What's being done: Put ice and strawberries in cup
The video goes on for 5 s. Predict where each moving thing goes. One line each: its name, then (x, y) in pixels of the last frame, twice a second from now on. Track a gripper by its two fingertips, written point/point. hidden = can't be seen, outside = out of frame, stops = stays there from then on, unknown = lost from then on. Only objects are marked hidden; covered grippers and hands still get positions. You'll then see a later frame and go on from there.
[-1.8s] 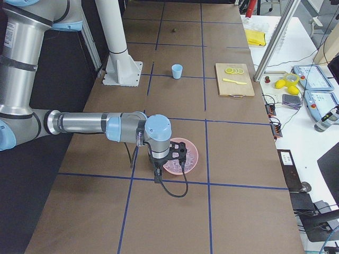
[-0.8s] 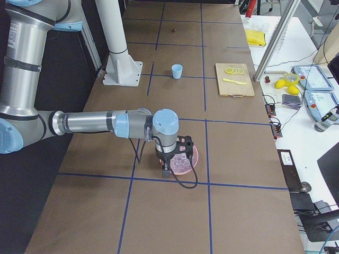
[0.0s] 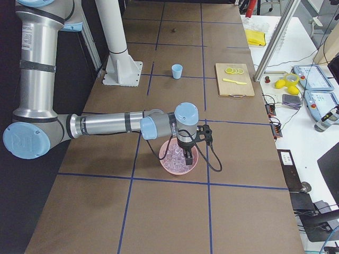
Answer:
clear ice cube: hidden hidden hidden (188, 159) (188, 159) (188, 159) (188, 159) (190, 138) (192, 113) (191, 92) (184, 76)
robot's right gripper: (185, 145)/(188, 162) (185, 144)/(188, 159) (184, 144)/(188, 159) (185, 147)/(188, 161) (184, 148)/(187, 161) (184, 153)/(185, 158) (185, 154)/(186, 158) (193, 145)/(194, 149) (195, 114)/(195, 118) (190, 87)/(190, 90) (183, 69)/(182, 72)

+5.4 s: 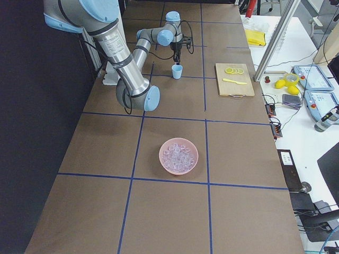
robot's right gripper: (179, 62)/(178, 65) (179, 64)/(179, 67) (180, 64)/(179, 67) (180, 60)/(178, 68) (187, 65)/(186, 74) (193, 81)/(196, 91) (188, 108)/(195, 120) (180, 128)/(189, 141) (179, 137)/(189, 149) (176, 140)/(186, 151) (172, 143)/(182, 154)

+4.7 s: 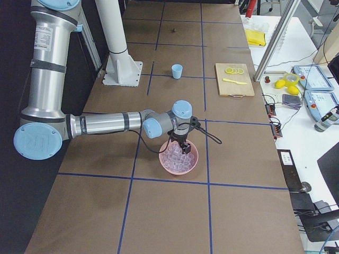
clear ice cube: (180, 153) (180, 153) (180, 153) (181, 150) (184, 143) (185, 116) (185, 87) (180, 77) (175, 66) hidden hidden
robot's right gripper: (173, 141)/(184, 152) (172, 145)/(181, 155) (174, 149)/(179, 155) (175, 149)/(178, 152) (179, 141)/(181, 145) (188, 112)/(188, 116) (185, 82)/(185, 85) (179, 64)/(178, 67) (175, 64)/(174, 66) (175, 62)/(173, 67) (180, 57)/(178, 66)

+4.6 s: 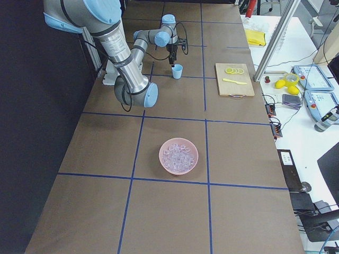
robot's right gripper: (175, 61)/(173, 67) (181, 58)/(180, 67) (186, 76)/(188, 86) (183, 106)/(188, 118) (174, 129)/(180, 143) (176, 140)/(180, 155) (175, 145)/(178, 160) (173, 147)/(176, 161) (173, 148)/(176, 162) (173, 150)/(175, 163) (172, 153)/(174, 165)

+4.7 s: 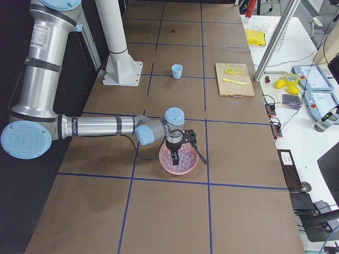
clear ice cube: (175, 161) (176, 157) (177, 153) (178, 144) (183, 119) (187, 94) (184, 78) (177, 65) hidden hidden hidden
robot's right gripper: (172, 152)/(175, 164) (172, 153)/(174, 165) (174, 154)/(175, 159) (177, 142)/(178, 146) (187, 116)/(188, 120) (189, 91)/(190, 94) (182, 72)/(182, 76) (177, 62)/(177, 65) (177, 62)/(177, 65) (177, 62)/(176, 67) (179, 58)/(178, 67)

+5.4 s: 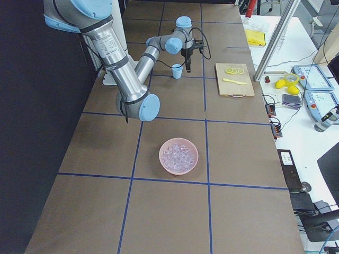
robot's left gripper: outside outside outside outside outside/(186, 2) (184, 11)/(182, 15) (181, 20)/(179, 25) (179, 24)/(178, 29) (177, 26)/(175, 31) (176, 28)/(174, 33) (175, 31)/(174, 32)
robot's right gripper: (189, 63)/(189, 73) (198, 86)/(202, 97) (193, 122)/(201, 137) (172, 157)/(175, 176) (167, 161)/(170, 180) stops

